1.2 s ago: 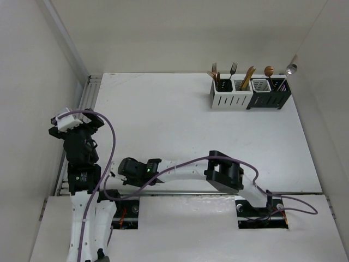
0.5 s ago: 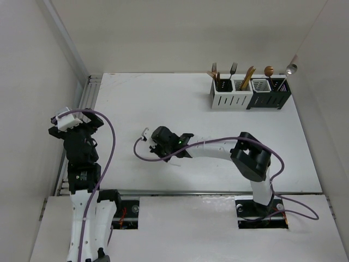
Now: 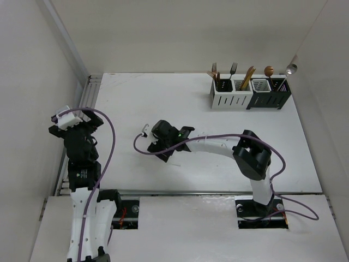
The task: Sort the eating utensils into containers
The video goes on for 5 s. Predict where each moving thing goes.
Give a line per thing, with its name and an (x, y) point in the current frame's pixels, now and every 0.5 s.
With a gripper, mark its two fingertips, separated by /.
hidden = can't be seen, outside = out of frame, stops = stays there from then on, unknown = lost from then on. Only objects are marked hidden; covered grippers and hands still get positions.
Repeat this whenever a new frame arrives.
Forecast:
thin white chopstick: (157, 161) (157, 161) (157, 161) (157, 161) (157, 161) (165, 149) (172, 133) (190, 92) (208, 72) stops
robot's left gripper: (68, 119)/(89, 108) (103, 117)/(125, 125) (159, 149)/(157, 165) (166, 157)/(164, 166) (168, 163)/(167, 164) (172, 148)/(173, 150) (179, 130)/(179, 131) (199, 81)/(200, 83) (216, 59)/(217, 60) (210, 60)/(211, 61) (209, 65)/(210, 66)
robot's right gripper: (160, 158)/(166, 147) (173, 143)/(185, 131) (204, 110)/(223, 103) (217, 115)/(237, 109) (226, 112)/(247, 107) (231, 112)/(252, 108) (236, 113)/(258, 110) (263, 89)/(288, 93) (251, 84)/(275, 81) (211, 92)/(224, 83) (203, 81)/(214, 72)

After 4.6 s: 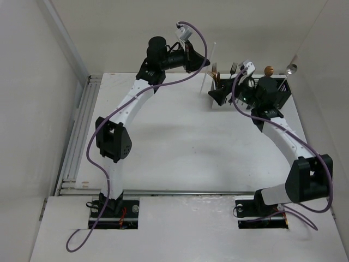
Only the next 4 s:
thin white chopstick: (208, 68) (209, 70) (227, 65) (266, 51) (268, 57) (265, 67) (261, 81) hidden hidden
robot's left gripper: (209, 61)/(210, 62) (209, 66)/(210, 66) (209, 65)/(212, 69) (186, 64)/(198, 74) (163, 68)/(178, 77) (155, 68)/(170, 75) (155, 67)/(170, 75) (149, 65)/(166, 73) (116, 84)/(137, 83)
robot's right gripper: (209, 91)/(220, 82) (201, 81)/(212, 72) (206, 77)/(206, 77) (264, 54)/(264, 54) (260, 62)/(260, 62) (261, 70)/(261, 70) (254, 75)/(270, 70) (283, 45)/(311, 37) (328, 98)/outside

